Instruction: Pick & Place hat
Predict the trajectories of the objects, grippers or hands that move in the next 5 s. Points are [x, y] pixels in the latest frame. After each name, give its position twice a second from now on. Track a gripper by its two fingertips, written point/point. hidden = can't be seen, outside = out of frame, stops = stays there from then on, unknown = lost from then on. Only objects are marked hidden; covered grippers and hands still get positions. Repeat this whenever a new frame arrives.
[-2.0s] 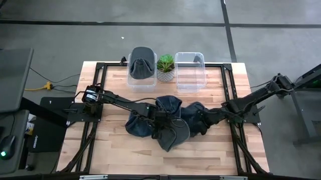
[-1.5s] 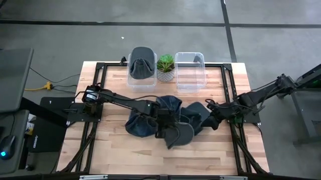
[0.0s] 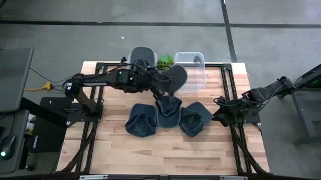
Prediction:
gray baseball cap: [170, 82] [156, 62] [146, 60] [142, 59] [142, 60] [142, 62] [141, 64] [140, 65] stops
robot's left gripper: [158, 79]/[158, 79] [145, 63]/[145, 63] [140, 65]/[140, 65] [138, 61]/[138, 61] [139, 64]/[139, 64] [139, 66]/[139, 66] [137, 66]/[139, 67] [135, 64]/[139, 66] [134, 56]/[138, 59] [139, 60]/[142, 66] [138, 58]/[141, 65]
robot's right gripper: [211, 120]/[212, 116] [210, 117]/[212, 113] [208, 111]/[210, 108] [206, 108]/[208, 104] [206, 104]/[208, 101] stops

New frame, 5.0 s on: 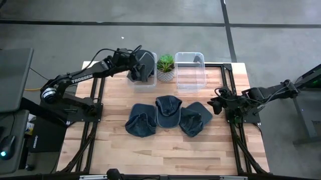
robot's left gripper: [138, 58]/[141, 65] [140, 62]/[141, 63] [142, 55]/[142, 55] [143, 54]/[143, 54] [138, 62]/[138, 62] [135, 67]/[135, 67] [134, 75]/[134, 75] [132, 76]/[132, 76] [132, 68]/[132, 68] [127, 77]/[127, 77] [121, 100]/[121, 100]

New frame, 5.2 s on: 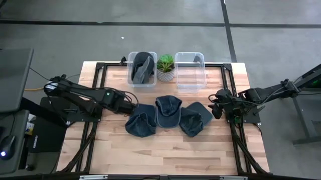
navy baseball cap: [141, 120] [141, 120] [141, 120] [141, 120] [141, 120] [141, 120] [141, 120] [140, 118] [139, 112] [141, 103] [148, 97]
robot's left gripper: [122, 108]/[122, 108] [124, 116]/[126, 117] [128, 117]/[136, 121] [132, 118]/[140, 123] [130, 119]/[139, 123] [132, 121]/[133, 121] [132, 122]/[132, 122] [131, 121]/[131, 121] [132, 115]/[132, 115] [134, 108]/[134, 108] [139, 102]/[139, 102]
robot's right gripper: [208, 106]/[211, 102] [208, 107]/[211, 103] [208, 107]/[211, 103] [208, 108]/[211, 104] [209, 108]/[211, 104] [209, 108]/[212, 104] [209, 109]/[212, 104] [209, 110]/[212, 106] [207, 110]/[209, 106] [195, 103]/[197, 99] [180, 98]/[180, 93]

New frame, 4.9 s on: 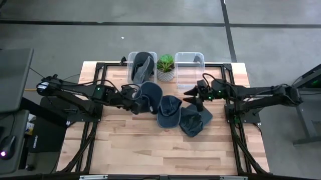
navy baseball cap: [147, 98] [153, 93] [155, 88] [158, 83] [160, 78] [163, 78] [164, 79] [167, 80] [168, 78] [176, 72] [184, 67]
robot's left gripper: [139, 103]/[139, 103] [143, 98]/[143, 98] [148, 92]/[148, 92] [152, 86]/[152, 86] [152, 85]/[152, 85] [158, 88]/[158, 88] [158, 89]/[158, 89] [159, 90]/[161, 92] [149, 74]/[155, 80] [137, 70]/[145, 75] [137, 70]/[144, 75]
robot's right gripper: [182, 99]/[183, 94] [171, 96]/[171, 89] [169, 96]/[168, 88] [167, 98]/[167, 88] [167, 95]/[167, 86] [167, 89]/[167, 87] [168, 87]/[168, 86] [171, 85]/[171, 85] [175, 82]/[175, 82] [192, 69]/[192, 69] [200, 61]/[200, 61]

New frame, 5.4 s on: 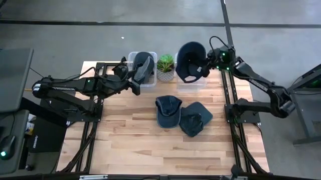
robot's left gripper: [137, 71]/[145, 76] [138, 72]/[145, 77] [138, 72]/[145, 77] [138, 72]/[145, 77] [138, 74]/[145, 79] [138, 74]/[145, 79] [137, 75]/[144, 79] [146, 92]/[153, 95] [152, 105]/[160, 105] [157, 107]/[164, 106] [157, 104]/[164, 103]
robot's right gripper: [198, 60]/[198, 60] [193, 63]/[193, 63] [197, 62]/[197, 62] [197, 62]/[198, 61] [197, 61]/[200, 58] [201, 57]/[206, 53] [200, 61]/[200, 60] [201, 71]/[201, 71] [205, 77]/[205, 77] [205, 82]/[206, 76] [205, 83]/[206, 76]

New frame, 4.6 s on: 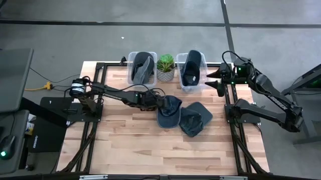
navy baseball cap: [169, 111] [169, 111] [169, 111] [168, 111] [168, 111] [169, 114] [170, 118] [171, 119] [173, 120] stops
robot's left gripper: [157, 106]/[165, 105] [157, 106]/[165, 105] [158, 110]/[166, 109] [162, 110]/[162, 110] [161, 108]/[161, 108] [162, 111]/[162, 111] [164, 112]/[164, 112] [167, 114]/[167, 114] [169, 115]/[169, 115] stops
robot's right gripper: [204, 83]/[206, 76] [205, 83]/[206, 76] [205, 82]/[207, 75] [205, 82]/[207, 75] [205, 86]/[206, 79] [203, 99]/[201, 91] [187, 104]/[184, 96] [179, 108]/[175, 99] [176, 109]/[172, 100] [174, 113]/[170, 105] [172, 109]/[172, 109]

